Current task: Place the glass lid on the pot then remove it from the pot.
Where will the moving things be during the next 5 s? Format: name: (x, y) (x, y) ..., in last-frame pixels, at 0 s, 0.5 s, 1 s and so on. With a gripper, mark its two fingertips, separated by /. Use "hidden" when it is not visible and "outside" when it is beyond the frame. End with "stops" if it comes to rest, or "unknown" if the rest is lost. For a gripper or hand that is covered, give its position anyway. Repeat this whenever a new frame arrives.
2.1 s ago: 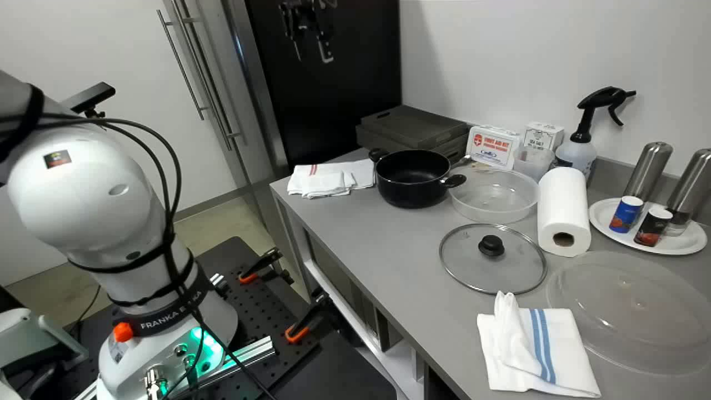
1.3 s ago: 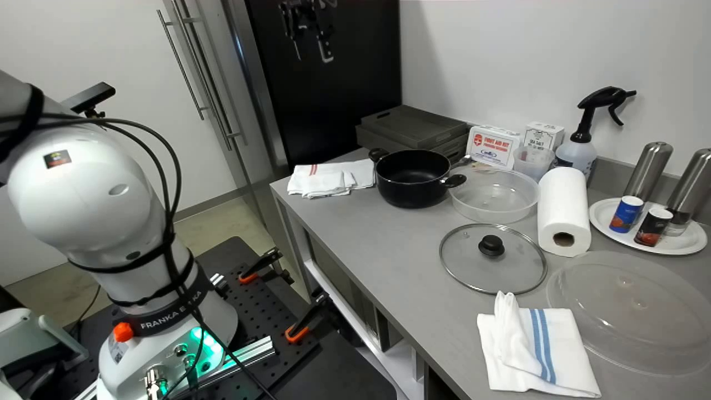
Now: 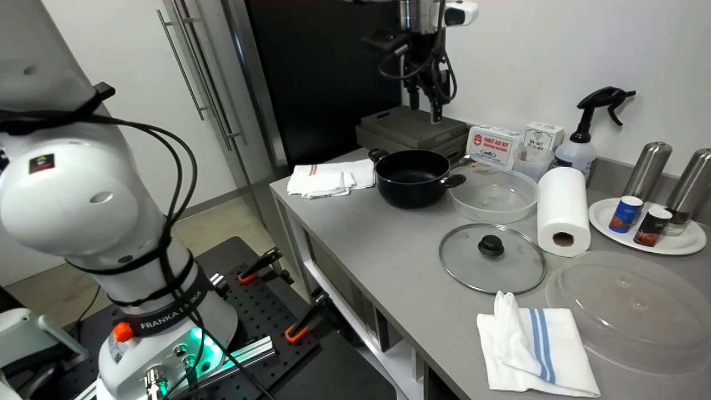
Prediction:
gripper: (437, 123)/(417, 110) (467, 158)/(449, 141) (491, 187)/(476, 167) (500, 210)/(490, 189) (498, 228)/(491, 206) (496, 244)/(492, 222) (496, 252)/(492, 229) (492, 254)/(489, 235) (492, 254)/(489, 237) (491, 251)/(490, 239) (492, 247)/(490, 235)

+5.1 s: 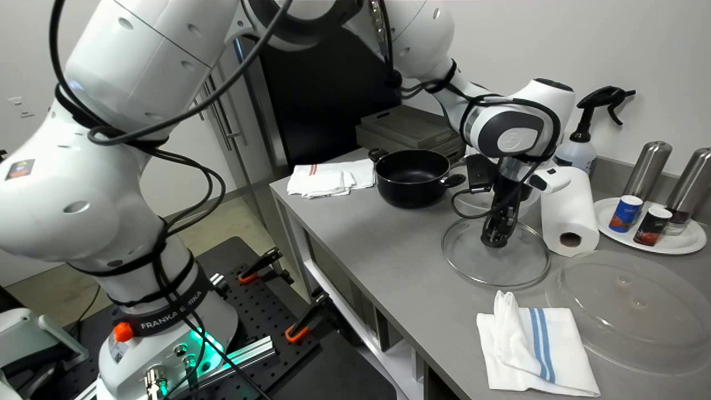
glass lid with black knob: (495, 251) (507, 218) (500, 193) (481, 176) (444, 149) (411, 128) (404, 135) (406, 148) (409, 156) (411, 161) (412, 164)
gripper: (495, 242)/(492, 230) (507, 210)/(502, 197) (498, 187)/(492, 174) (486, 165)/(477, 154) (453, 129)/(442, 122) (410, 116)/(401, 111) (406, 124)/(398, 120) (408, 139)/(401, 136) (411, 145)/(403, 141) (415, 150)/(407, 146) (416, 153)/(408, 150)

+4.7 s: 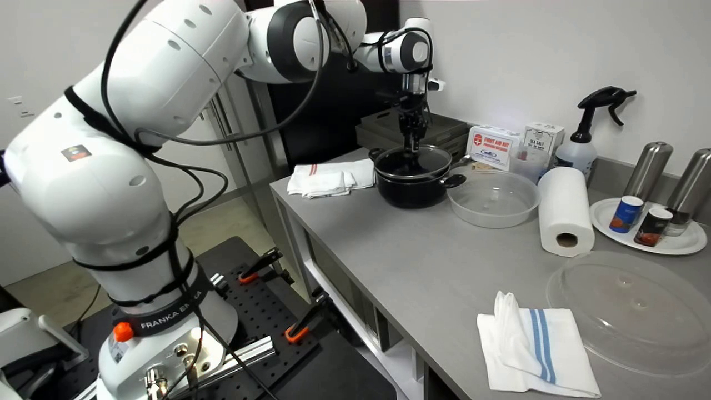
gripper: (416, 151)/(408, 148) (416, 153)/(408, 150) (416, 153)/(409, 150) (423, 147)/(409, 142) (423, 142)/(409, 136) (423, 135)/(409, 129) (424, 112)/(409, 106) (420, 93)/(404, 88) (419, 89)/(401, 81) (405, 105)/(388, 96) (395, 123)/(378, 114)

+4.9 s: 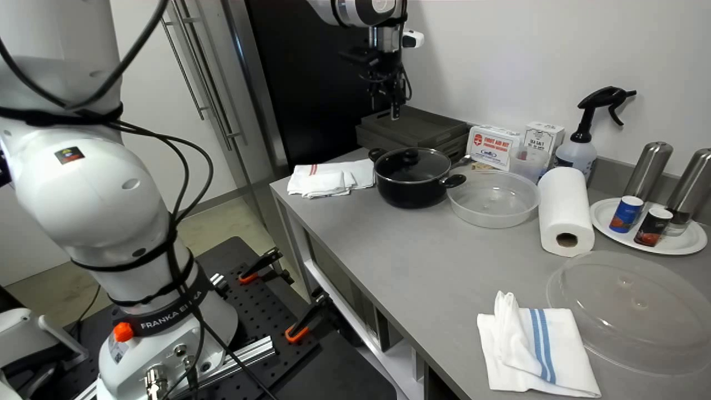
gripper: (396, 119)/(379, 110) (396, 133)/(380, 124) (400, 141)/(385, 132) (410, 146)/(395, 137) (414, 150)/(400, 142) (415, 151)/(402, 143) (418, 154)/(404, 146) (420, 157)/(407, 150) (419, 158)/(409, 153) (417, 157)/(410, 153) (416, 148)/(409, 145)

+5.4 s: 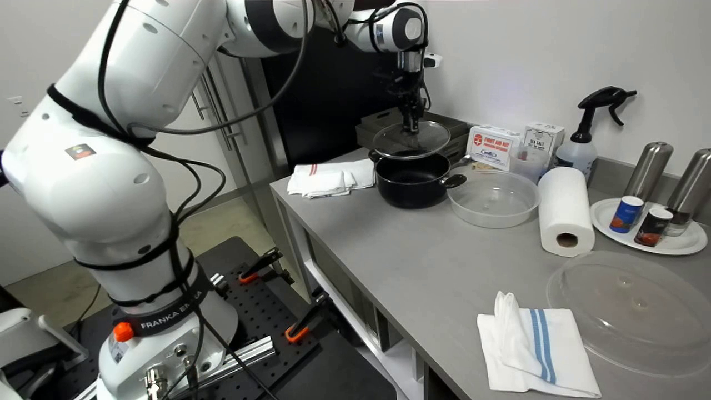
glass lid with black knob: (412, 139) (418, 137) (410, 151) (396, 166) (370, 179) (344, 192) (332, 199) (334, 202) (337, 206) (340, 210) (339, 213)
gripper: (415, 130)/(408, 127) (423, 127)/(415, 123) (422, 139)/(414, 134) (400, 156)/(392, 150) (368, 175)/(360, 169) (348, 183)/(339, 178) (338, 188)/(329, 183) (339, 191)/(330, 186) (343, 195)/(334, 190) (345, 200)/(337, 195) (343, 204)/(335, 199)

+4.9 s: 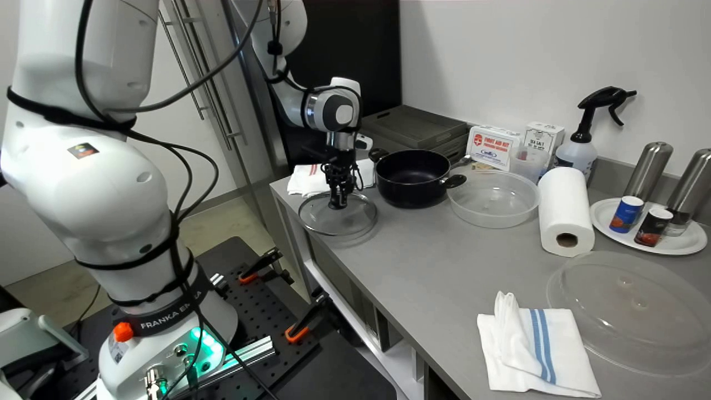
glass lid with black knob: (338, 213) (343, 211) (347, 210) (350, 212) stops
gripper: (343, 204)/(335, 198) (348, 201)/(340, 196) (351, 200)/(342, 195) (355, 203)/(346, 198) (356, 204)/(348, 200) (357, 205)/(349, 201) (359, 205)/(348, 200) (362, 204)/(347, 196) (363, 200)/(348, 192) (368, 174)/(352, 166) (384, 156)/(368, 147)

